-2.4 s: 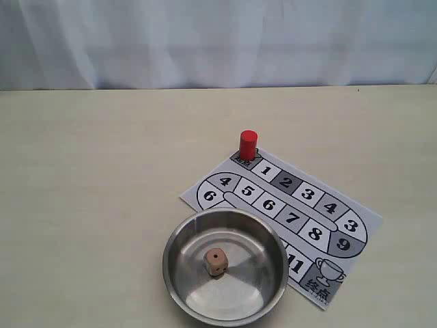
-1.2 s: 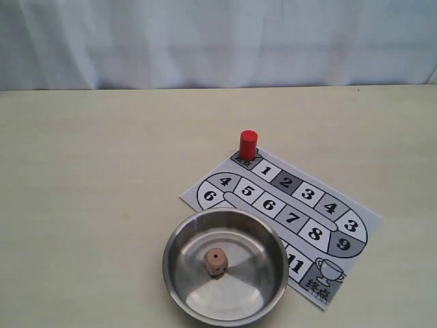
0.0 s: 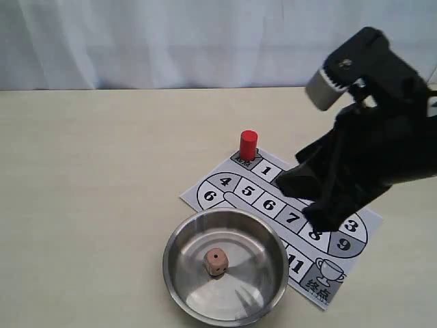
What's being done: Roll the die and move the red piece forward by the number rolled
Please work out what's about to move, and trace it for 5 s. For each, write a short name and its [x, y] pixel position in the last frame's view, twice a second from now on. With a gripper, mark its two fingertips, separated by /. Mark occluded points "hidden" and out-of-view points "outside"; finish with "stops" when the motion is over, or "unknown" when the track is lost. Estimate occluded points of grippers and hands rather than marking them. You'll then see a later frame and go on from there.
wooden die: [216, 262] [216, 262] [216, 262] hidden hidden hidden hidden hidden hidden hidden [378, 177]
robot's right gripper: [279, 182]/[300, 158] [219, 219]/[247, 190] [211, 246]/[240, 222] [188, 267]/[214, 235] [192, 266]/[217, 235] [195, 274]/[220, 244] [199, 267]/[216, 250] [193, 236]/[211, 219] [307, 163]/[328, 157] [391, 156]/[415, 153] [364, 170]/[386, 169]

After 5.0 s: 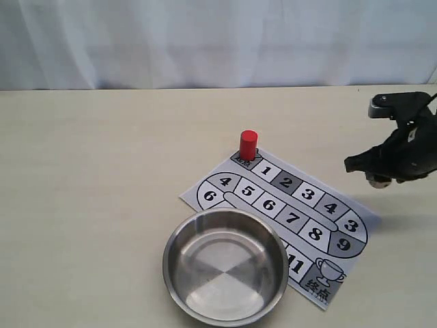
wooden die: [378, 177] [253, 181] [170, 229] [138, 284] hidden hidden hidden hidden hidden hidden hidden
robot's right gripper: [364, 170]/[386, 169] [289, 156]/[333, 156] [297, 150]/[331, 149] [299, 152]/[332, 149] [299, 152]/[332, 149] [299, 152]/[332, 149] [280, 150]/[282, 149] [205, 257]/[207, 253] outside outside outside

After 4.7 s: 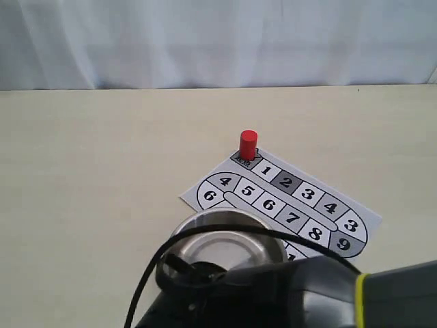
red cylinder game piece: [249, 146] [249, 146] [249, 146] [249, 146] [249, 146] [249, 146] [248, 141] [248, 136] [248, 132] [259, 142] [265, 154]
robot's right gripper: outside outside outside outside [171, 186]/[182, 174] [242, 117]/[274, 109] [234, 127]/[261, 120] [230, 141]/[255, 135] [234, 127]/[251, 122] [244, 141]/[261, 135] [251, 149]/[268, 144]

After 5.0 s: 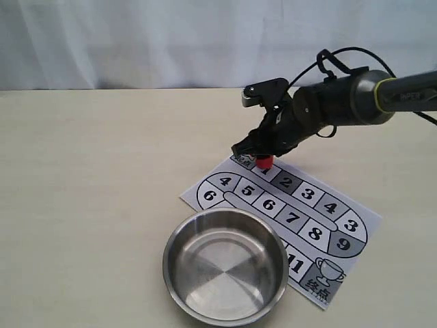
red cylinder game piece: [265, 154] [276, 159] [287, 163] [295, 164] [298, 160] [302, 166] [306, 178] [319, 184] [339, 187] [344, 195] [348, 203]
robot's right gripper: [251, 149]/[268, 144] [255, 144]/[274, 140] [277, 139]/[297, 136] [279, 162]/[298, 160] [282, 146]/[302, 143] [285, 154]/[305, 151] [289, 168]/[309, 165] [294, 176]/[314, 173] [322, 174]/[344, 173] [322, 188]/[344, 187] [330, 183]/[353, 182]

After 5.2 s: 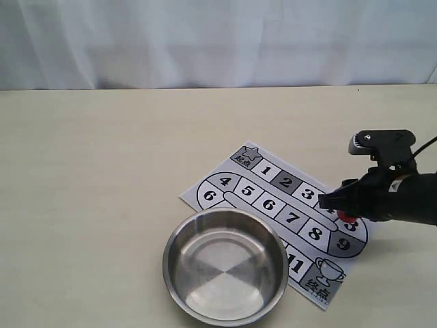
red cylinder game piece: [350, 206] [351, 216] stops
robot's right gripper: [334, 192]/[357, 191] [335, 206]/[357, 205] [333, 204]/[361, 203] [331, 189]/[366, 189] [341, 146]/[353, 147] [393, 156]/[396, 155] [426, 157]/[429, 157] outside outside stops

